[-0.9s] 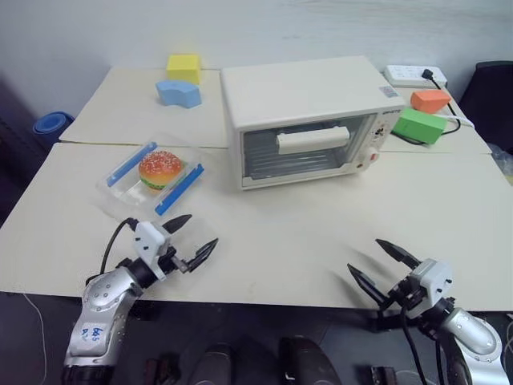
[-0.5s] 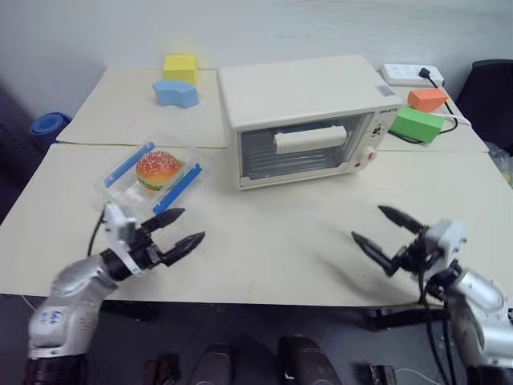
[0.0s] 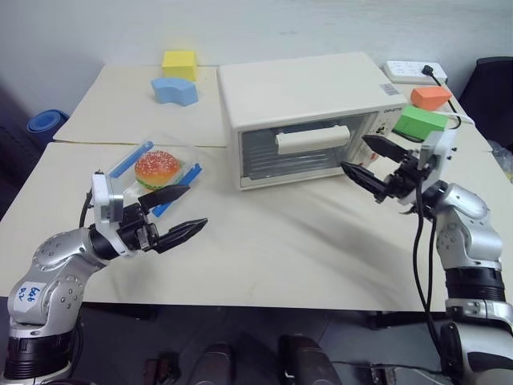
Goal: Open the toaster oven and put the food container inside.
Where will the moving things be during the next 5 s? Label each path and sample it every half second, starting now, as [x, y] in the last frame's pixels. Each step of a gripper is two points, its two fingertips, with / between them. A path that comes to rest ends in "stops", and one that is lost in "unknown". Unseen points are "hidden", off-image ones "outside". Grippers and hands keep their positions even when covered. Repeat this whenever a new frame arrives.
glass oven door with white handle: [303, 150] [304, 149] [309, 168] [313, 189] [309, 201] [305, 205] stops
clear food container with blue clips: [151, 177] [148, 176] [148, 175] [151, 174] [152, 175] [150, 176] [159, 174] [150, 176] [148, 176] [138, 181] [212, 188]
toy hamburger: [157, 170] [155, 168] [156, 168] [159, 167] [160, 168] [158, 168] [168, 166] [157, 168] [156, 168] [146, 176] [216, 187]
left gripper: [191, 187]/[208, 219] [192, 188]/[209, 220] [225, 176]/[235, 192] [260, 173]/[261, 176] [267, 206]/[268, 210] [256, 214]/[261, 226] [71, 233]/[107, 238] [126, 188]/[126, 195] [133, 194]/[134, 198] [106, 198]/[107, 202] [173, 193]/[173, 198]
right gripper: [362, 136]/[340, 164] [338, 140]/[320, 170] [339, 168]/[322, 200] [341, 198]/[326, 231] [400, 214]/[372, 243] [391, 206]/[365, 239] [337, 199]/[319, 239] [338, 192]/[319, 233] [350, 199]/[328, 236] [358, 207]/[335, 243] [376, 216]/[349, 250]

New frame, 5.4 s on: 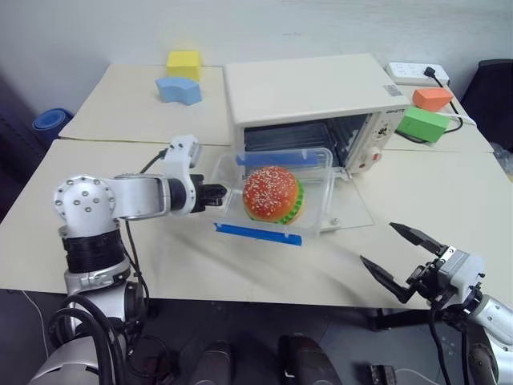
glass oven door with white handle: [307, 205] [309, 207] [311, 207] [311, 207] [311, 207] [311, 206] [308, 205] [308, 205] [302, 205] [301, 172] [303, 148]
clear food container with blue clips: [272, 193] [289, 203] [297, 211] [299, 202] [301, 193] [303, 163] [301, 147] [300, 145] [293, 145] stops
toy hamburger: [273, 195] [291, 204] [301, 213] [304, 203] [307, 193] [310, 163] [302, 140] [300, 136] [293, 136] stops
left gripper: [226, 189]/[225, 195] [244, 184]/[244, 189] [250, 171]/[250, 175] [256, 198]/[256, 201] [263, 225]/[263, 227] [276, 197]/[276, 199] [274, 174]/[275, 177] [234, 187]/[239, 203] [206, 202]/[207, 237] [188, 180]/[198, 212] [176, 178]/[194, 205]
right gripper: [390, 223]/[360, 256] [399, 216]/[366, 247] [406, 209]/[372, 237] [371, 217]/[353, 233] [336, 226]/[334, 229] [335, 189]/[334, 191] [326, 158]/[324, 161] [356, 182]/[354, 184] [363, 214]/[362, 217] [376, 163]/[373, 167] [374, 144]/[364, 156]

